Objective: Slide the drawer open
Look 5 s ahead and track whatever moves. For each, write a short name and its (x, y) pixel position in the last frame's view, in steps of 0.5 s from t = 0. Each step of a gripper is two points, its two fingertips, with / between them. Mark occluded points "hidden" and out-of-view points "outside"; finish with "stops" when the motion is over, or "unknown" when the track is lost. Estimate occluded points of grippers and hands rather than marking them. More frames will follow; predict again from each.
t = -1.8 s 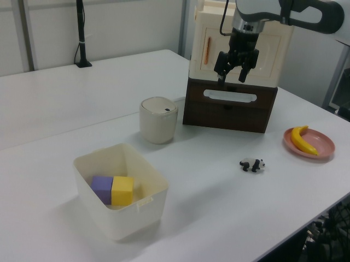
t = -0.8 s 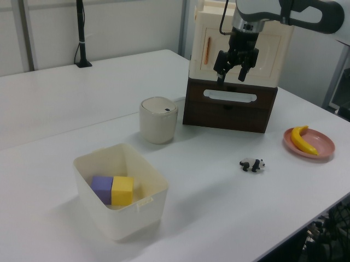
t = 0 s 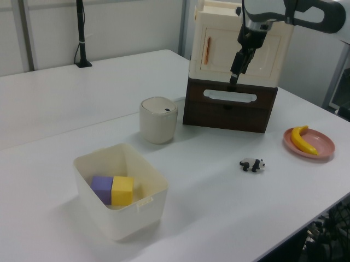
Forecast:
gripper: (242, 73)/(233, 83) (235, 77)/(230, 89) (234, 82)/(230, 95) (236, 89)/(232, 103) (233, 91)/(230, 104) (229, 91)/(226, 105) (228, 92)/(225, 106) (228, 94)/(225, 107) (227, 97)/(225, 110) (227, 96)/(224, 108) (227, 95)/(224, 106)

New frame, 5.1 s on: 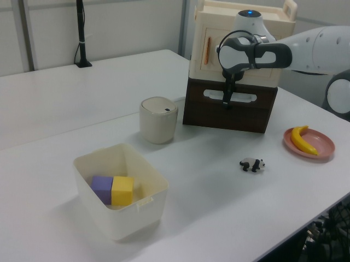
gripper: (227, 96)/(224, 106) (226, 98)/(224, 107) (225, 96)/(223, 104) (225, 97)/(223, 103) (225, 98)/(224, 102) (225, 98)/(224, 101) (224, 99)/(224, 101) (224, 99)/(224, 101) (224, 99)/(224, 101) (224, 100)/(224, 102) (224, 102)/(224, 104)

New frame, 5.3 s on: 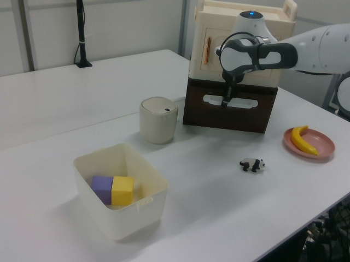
gripper: (224, 103)/(224, 105) (225, 106)/(224, 107) (224, 108)/(224, 110) (224, 110)/(224, 112) (224, 110)/(224, 112) (222, 109)/(222, 111) (220, 107)/(220, 110) (219, 96)/(218, 102) (218, 86)/(207, 96) (229, 86)/(209, 91) (243, 78)/(221, 82)

